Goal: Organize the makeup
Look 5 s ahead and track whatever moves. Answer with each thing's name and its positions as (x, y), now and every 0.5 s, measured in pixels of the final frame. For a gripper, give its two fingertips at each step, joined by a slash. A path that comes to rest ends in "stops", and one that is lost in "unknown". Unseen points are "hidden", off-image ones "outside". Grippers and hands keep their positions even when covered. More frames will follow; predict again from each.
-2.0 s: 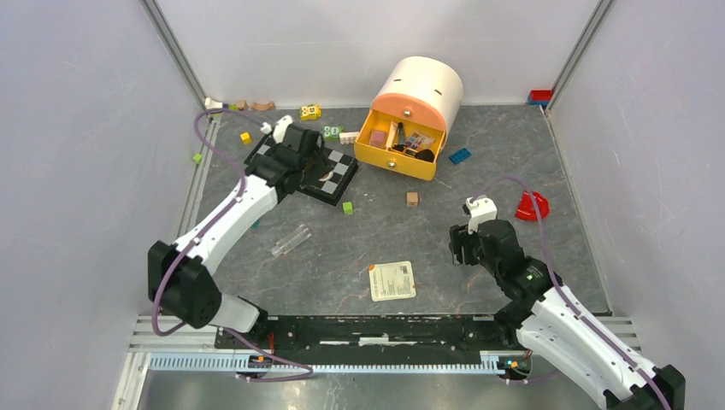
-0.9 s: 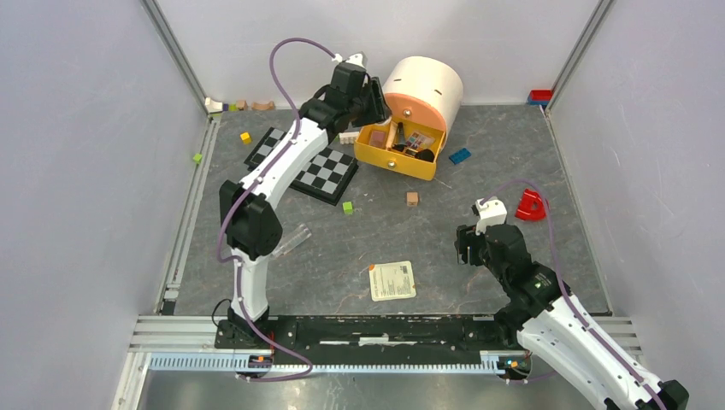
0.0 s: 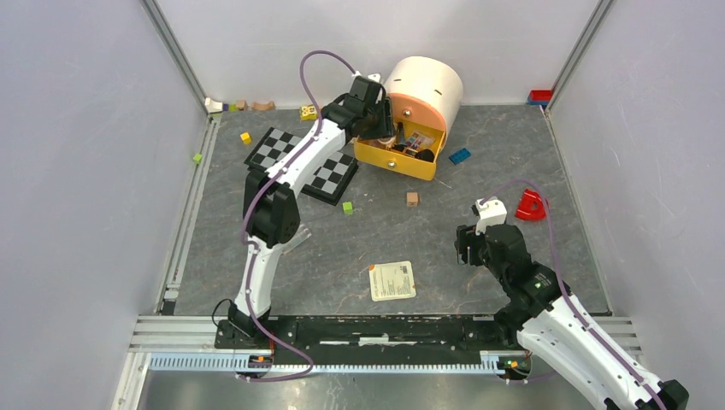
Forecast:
robot's left gripper: (381, 136)/(396, 134) (379, 140)/(394, 139) (380, 140)/(396, 140) (381, 135)/(401, 135) (364, 107)/(387, 105) (339, 223)/(355, 220) (361, 268)/(371, 270) (372, 293)/(380, 296) (379, 297)/(385, 299) stops
robot's right gripper: (456, 242)/(478, 237) (455, 242)/(478, 237) (455, 243)/(478, 237) (455, 243)/(478, 237) (457, 242)/(480, 237) (429, 256)/(447, 252) (419, 270)/(434, 268) (414, 266)/(429, 262) (413, 265)/(428, 261) (404, 265)/(417, 261) (399, 266)/(410, 261)

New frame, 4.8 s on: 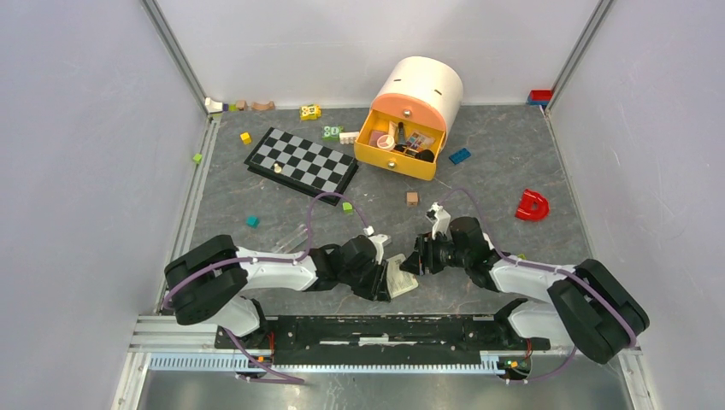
flat cream sachet: (394, 277) (394, 278) (395, 278) (397, 277) (398, 236) (402, 170) (407, 134) (401, 133) (399, 140) stops
robot's left gripper: (384, 297)/(389, 299) (381, 298)/(386, 300) (381, 297)/(386, 299) (382, 297)/(387, 298) (356, 275)/(374, 280) (337, 260)/(359, 264) (329, 260)/(351, 264) (328, 261)/(350, 265) (328, 262)/(350, 266) (329, 262)/(351, 266) (348, 214)/(373, 216)
robot's right gripper: (400, 267)/(412, 262) (397, 262)/(408, 257) (397, 268)/(403, 265) (401, 278)/(401, 278) (404, 245)/(404, 245) (408, 162)/(408, 162) (415, 139)/(415, 139) (407, 134)/(407, 134) (409, 136)/(415, 136) (419, 124)/(429, 122) (442, 153)/(453, 150)

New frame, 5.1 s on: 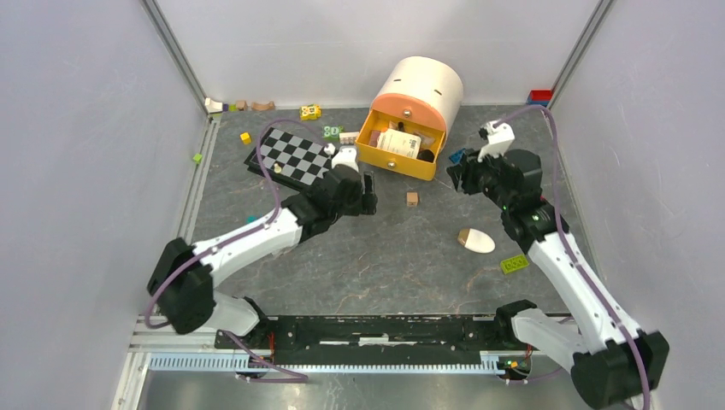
flat cream sachet: (399, 143) (399, 143) (400, 142) (402, 139) (411, 127) hidden hidden hidden hidden hidden hidden
yellow drawer: (399, 146) (399, 146) (399, 146) (401, 143) (408, 133) (410, 128) (411, 124) stops
robot's left gripper: (351, 198)/(376, 199) (376, 177)/(395, 179) (388, 171)/(400, 172) (393, 168)/(399, 169) (401, 151)/(407, 152) (401, 136)/(406, 137) (408, 125)/(412, 126) (404, 121)/(418, 124) (377, 138)/(396, 140) (360, 182)/(379, 182) (387, 163)/(401, 159)
robot's right gripper: (449, 167)/(461, 164) (462, 200)/(474, 196) (465, 205)/(477, 201) (468, 206)/(480, 202) (466, 209)/(478, 206) (469, 212)/(481, 208) (470, 216)/(482, 212) (471, 217)/(482, 213) (469, 215)/(481, 212) (457, 212)/(470, 210) (461, 214)/(474, 212)

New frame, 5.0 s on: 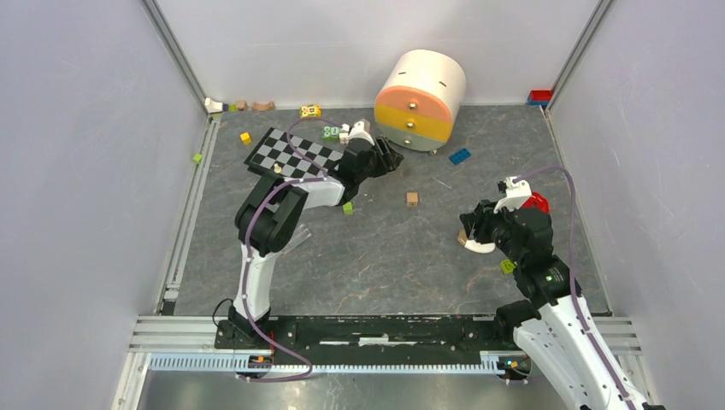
grey-green drawer: (411, 138) (411, 138) (411, 138) (411, 139) (409, 140) (405, 147) stops
robot's left gripper: (389, 161)/(402, 156) (396, 149)/(408, 143) (403, 144)/(411, 140) (406, 143)/(411, 141) (404, 148)/(408, 146) (399, 162)/(402, 160) (396, 171)/(400, 169) (389, 183)/(399, 178) (372, 180)/(387, 175) (309, 207)/(334, 200) (274, 230)/(302, 224)
robot's right gripper: (461, 214)/(474, 213) (462, 217)/(475, 215) (462, 220)/(475, 218) (463, 221)/(476, 219) (463, 221)/(476, 219) (462, 223)/(476, 221) (462, 224)/(476, 222) (463, 225)/(476, 223) (463, 227)/(477, 225) (453, 237)/(477, 234) (447, 238)/(470, 235)

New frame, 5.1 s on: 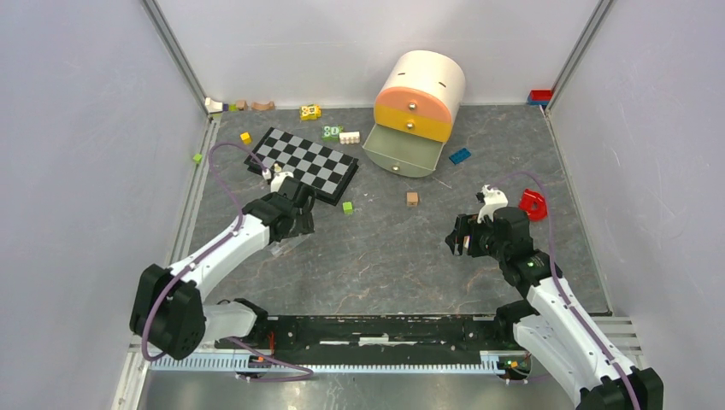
clear plastic tube: (291, 240) (297, 240) (309, 236) (332, 222) (377, 167) (391, 152) (391, 145) (388, 142) hidden hidden hidden
robot's left gripper: (275, 232)/(303, 227) (284, 241)/(310, 238) (297, 245)/(311, 244) (328, 225)/(342, 225) (376, 172)/(389, 173) (392, 156)/(404, 155) (392, 143)/(403, 138) (385, 142)/(397, 137) (382, 140)/(394, 137) (387, 143)/(400, 141) (386, 150)/(398, 150)

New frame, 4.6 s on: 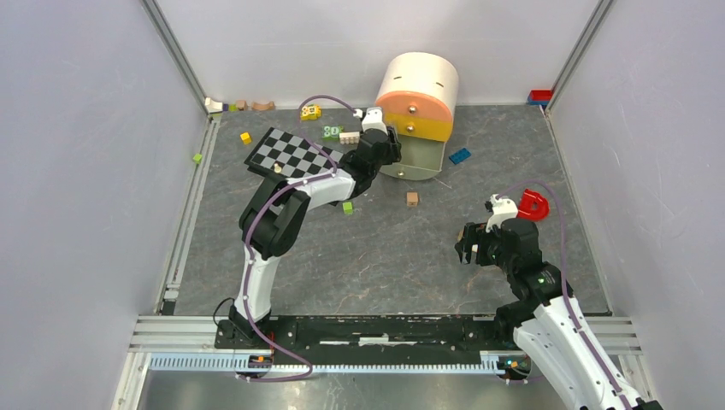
robot's left gripper: (387, 146)/(400, 145) (387, 150)/(400, 149) (389, 151)/(402, 151) (389, 159)/(401, 159) (387, 160)/(399, 160) (385, 161)/(398, 160) (384, 160)/(400, 159) (388, 156)/(404, 156) (385, 138)/(402, 138) (358, 172)/(377, 172) (352, 177)/(371, 178)
robot's right gripper: (456, 245)/(481, 242) (457, 245)/(482, 242) (457, 245)/(481, 242) (456, 245)/(481, 242) (456, 246)/(481, 242) (456, 246)/(481, 242) (456, 246)/(481, 242) (457, 240)/(483, 236) (461, 240)/(492, 234) (468, 230)/(499, 232) (465, 235)/(493, 240)

